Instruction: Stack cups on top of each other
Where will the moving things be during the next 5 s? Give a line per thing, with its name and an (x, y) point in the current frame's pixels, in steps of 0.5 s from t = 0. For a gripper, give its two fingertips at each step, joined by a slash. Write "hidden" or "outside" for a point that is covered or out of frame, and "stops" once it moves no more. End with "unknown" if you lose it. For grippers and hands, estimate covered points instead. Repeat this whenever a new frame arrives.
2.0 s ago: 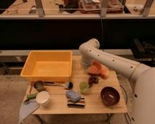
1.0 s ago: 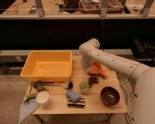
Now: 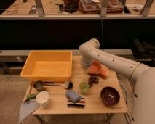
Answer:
green plastic cup: (84, 88) (84, 88) (84, 88) (84, 88) (84, 88) (84, 88) (85, 88) (84, 87) (77, 82) (64, 78) (57, 81)
robot's right gripper: (85, 73)/(81, 67) (85, 73)/(81, 67) (85, 73)/(81, 66) (83, 77)/(79, 70) (82, 81)/(78, 74) (84, 83)/(80, 76) (84, 85)/(81, 80) (82, 84)/(81, 81) (76, 79)/(74, 76) (62, 75)/(59, 72) (50, 77)/(47, 74)

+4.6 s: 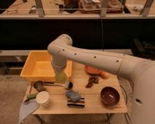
green plastic cup: (61, 78) (56, 82) (52, 85) (48, 89) (46, 91) (44, 92) (43, 97) stops
robot's right gripper: (58, 75)/(56, 72) (50, 78)/(47, 75) (48, 83)/(46, 80) (45, 86)/(42, 83) (45, 90)/(38, 83) (46, 94)/(33, 81) (46, 94)/(33, 81) (48, 93)/(34, 80) (48, 93)/(35, 80) (51, 89)/(34, 82) (52, 88)/(34, 82)

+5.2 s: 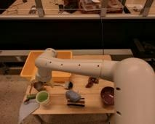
metal cup: (39, 86) (39, 86) (39, 86) (39, 86) (39, 86) (38, 87) (37, 87) (36, 85) (34, 80) (40, 85) (42, 88)
robot's right gripper: (51, 86)/(32, 83) (52, 85)/(34, 83) (51, 85)/(34, 83) (49, 86)/(37, 85) (48, 87)/(37, 86) (48, 87)/(33, 87) (44, 88)/(39, 88) (41, 86)/(40, 86) (40, 82)/(39, 81) (45, 87)/(44, 87) (49, 90)/(48, 90)

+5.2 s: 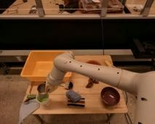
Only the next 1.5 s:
metal cup: (43, 90) (41, 91) (40, 91) (44, 97)
robot's right gripper: (48, 91)/(47, 91) (49, 92)/(44, 92) (54, 93)/(37, 91) (55, 92)/(36, 91)

